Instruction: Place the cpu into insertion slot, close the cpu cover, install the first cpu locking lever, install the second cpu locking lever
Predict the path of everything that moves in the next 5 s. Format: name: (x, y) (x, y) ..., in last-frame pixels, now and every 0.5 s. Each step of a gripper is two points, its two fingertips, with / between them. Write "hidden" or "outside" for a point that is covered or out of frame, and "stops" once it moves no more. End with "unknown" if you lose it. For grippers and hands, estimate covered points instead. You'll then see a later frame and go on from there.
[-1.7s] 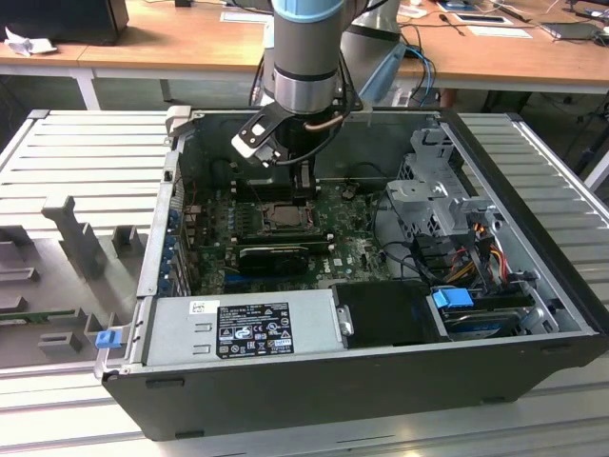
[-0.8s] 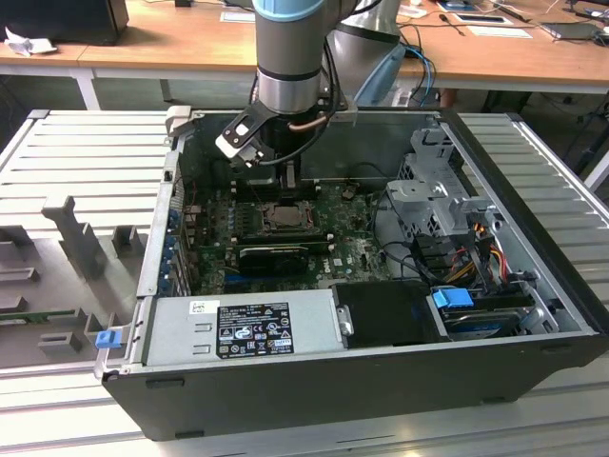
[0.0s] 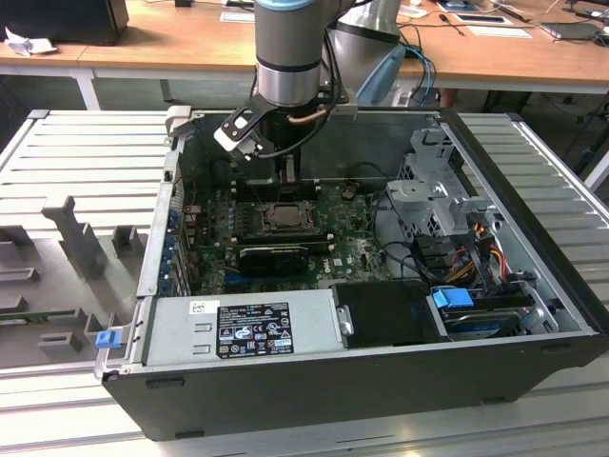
gripper: (286, 203)/(286, 203) (287, 196)/(287, 195) (287, 193)/(287, 193) (287, 190)/(287, 190) (287, 184)/(287, 184) stops

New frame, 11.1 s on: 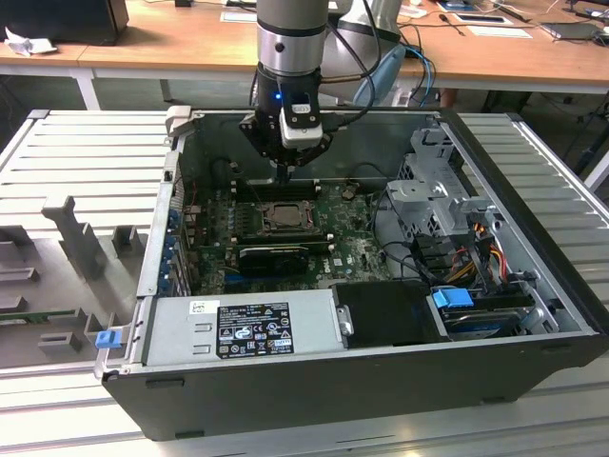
gripper: (284, 183)/(283, 183) (283, 183)/(283, 183) (283, 183)/(283, 183) (283, 183)/(283, 183) (282, 183)/(281, 183) (271, 184)/(271, 184) (261, 185)/(261, 185) (256, 187)/(255, 187) (250, 188)/(250, 188) (247, 189)/(246, 189) (245, 189)/(245, 189)

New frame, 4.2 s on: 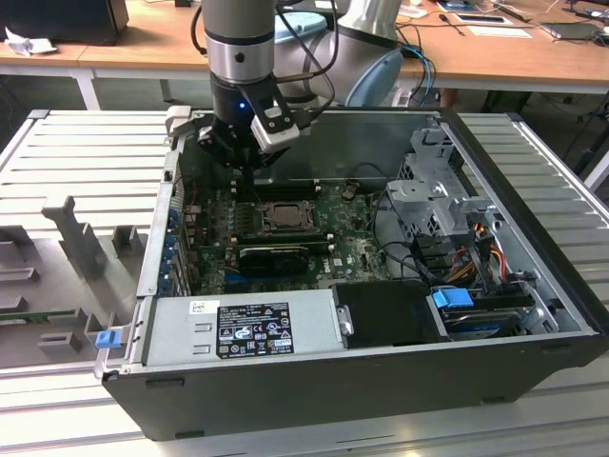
gripper: (249, 188)/(248, 188) (246, 189)/(246, 189) (245, 189)/(245, 189) (245, 189)/(245, 189) (245, 189)/(245, 189) (245, 190)/(244, 190) (241, 190)/(241, 190) (238, 189)/(238, 189) (238, 187)/(237, 187) stops

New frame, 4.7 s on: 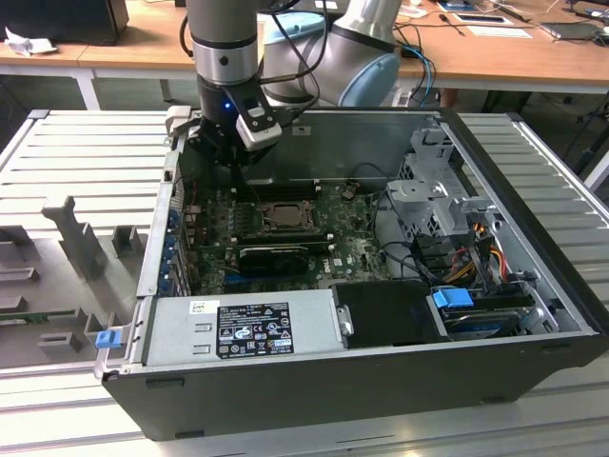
thin metal CPU locking lever: (251, 188) (253, 187) (255, 187) (257, 187) (261, 186) (265, 186) (276, 190) (282, 193) stops
gripper: (238, 184)/(237, 184) (239, 182)/(239, 182) (245, 182)/(244, 182) (249, 182)/(249, 182) (254, 182)/(253, 182) (261, 182)/(260, 182) (271, 183)/(270, 183) (279, 183)/(278, 183) (280, 186)/(280, 186) (284, 188)/(284, 188) (286, 188)/(286, 188)

